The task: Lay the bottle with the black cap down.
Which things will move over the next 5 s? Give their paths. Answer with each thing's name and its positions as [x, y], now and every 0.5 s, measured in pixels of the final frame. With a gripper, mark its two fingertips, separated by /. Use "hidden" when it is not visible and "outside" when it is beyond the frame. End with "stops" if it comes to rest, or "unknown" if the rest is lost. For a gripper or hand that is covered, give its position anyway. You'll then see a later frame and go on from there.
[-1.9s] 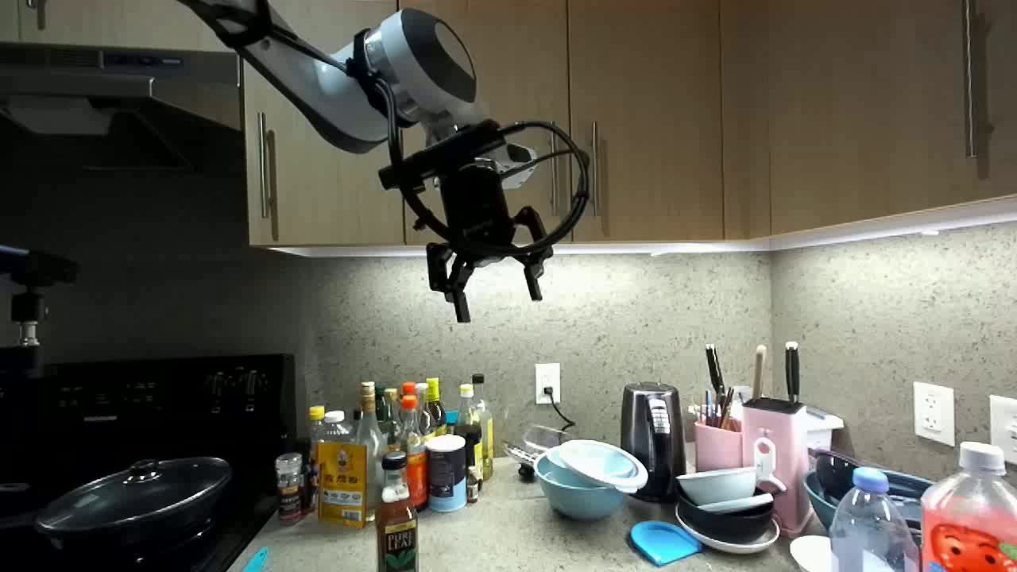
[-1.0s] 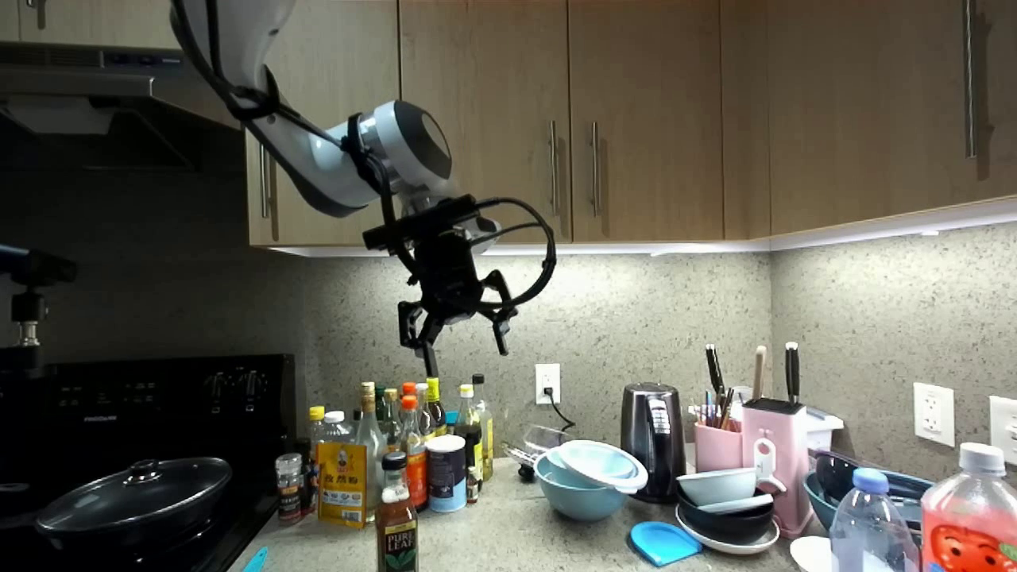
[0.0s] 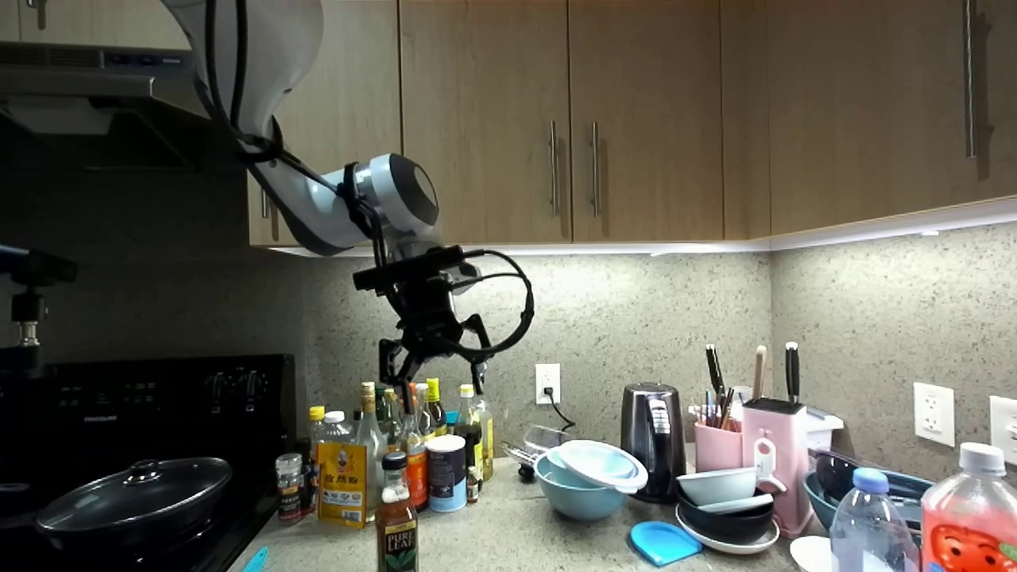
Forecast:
tea bottle with black cap: [397, 524] [397, 524] [397, 524] [397, 524] [397, 524] [397, 524] [396, 524] [386, 525] [365, 529] [325, 530] [312, 535]
gripper: [479, 395]/[415, 413] [431, 442]/[369, 450] [420, 461]/[358, 466] [423, 471]/[367, 475] [418, 471]/[365, 474] [418, 471]/[365, 474] [412, 476]/[368, 478] [403, 480]/[378, 481] [382, 488]/[356, 487] [341, 489]/[315, 481] [350, 500]/[328, 486]

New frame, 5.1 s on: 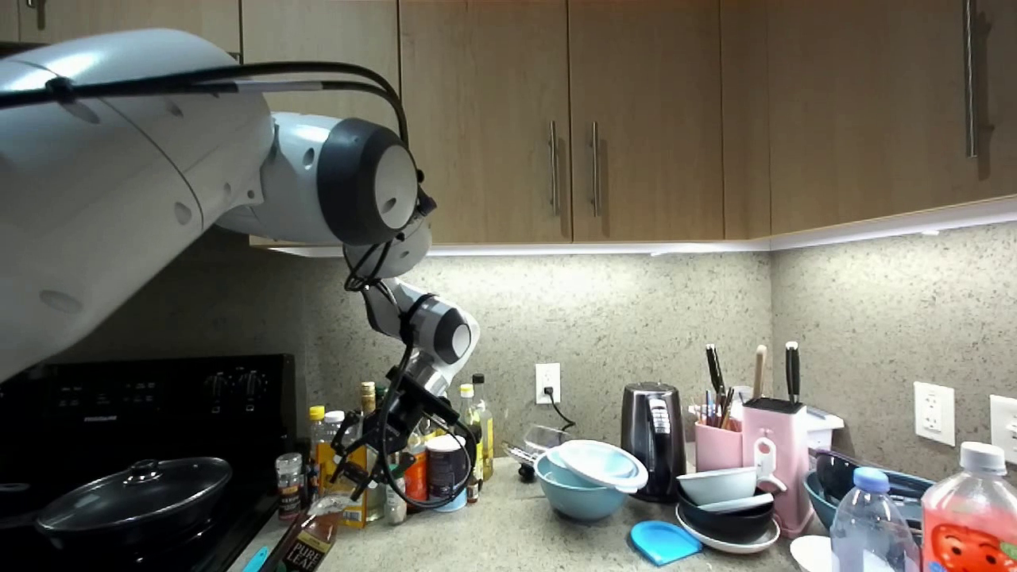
tea bottle with black cap: [313, 535] [340, 525] [367, 513] [382, 507] [393, 501] [382, 508] [380, 497] [376, 492] [368, 490] stops
gripper: [352, 501]/[330, 486] [376, 494]/[355, 481] [405, 473]/[386, 463] [417, 466]/[399, 457] [417, 458]/[397, 453] [401, 466]/[379, 463] [396, 451]/[374, 451] [386, 446]/[363, 448] [375, 442]/[351, 445] [370, 439]/[345, 443] [372, 448]/[347, 451]

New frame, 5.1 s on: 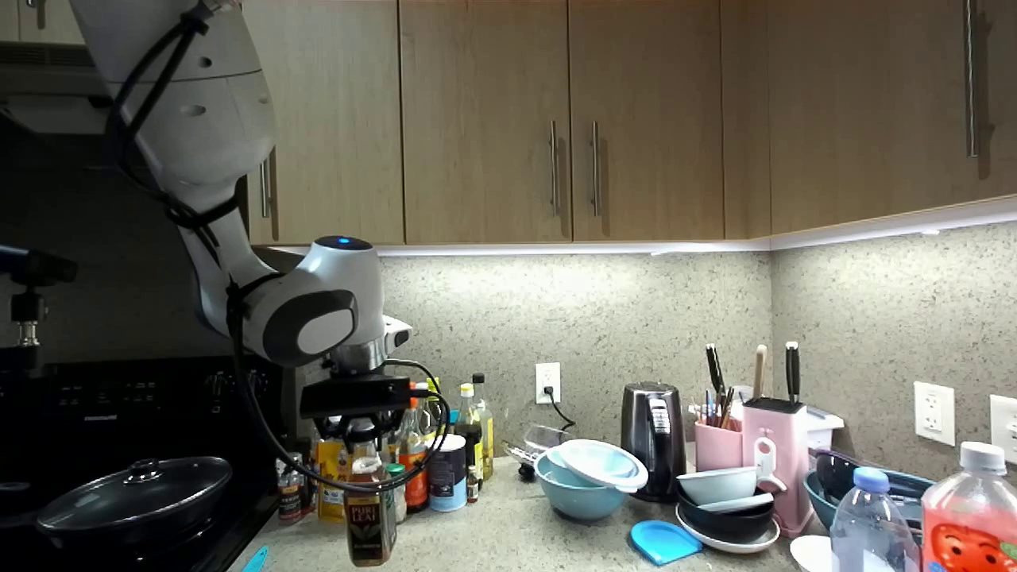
tea bottle with black cap: [369, 499] [345, 525] [329, 537] [336, 544] [361, 549] [379, 551] [392, 559] [397, 564] [403, 561] [409, 556] [416, 551]
gripper: [376, 449]/[350, 452] [364, 482]/[335, 481] [357, 490]/[328, 484] [360, 507]/[331, 499] [380, 523]/[352, 516] [404, 527]/[376, 520] [418, 539]/[390, 534] [415, 544]/[390, 542] [422, 537]/[397, 537] [429, 522]/[405, 521] [431, 516]/[407, 517]

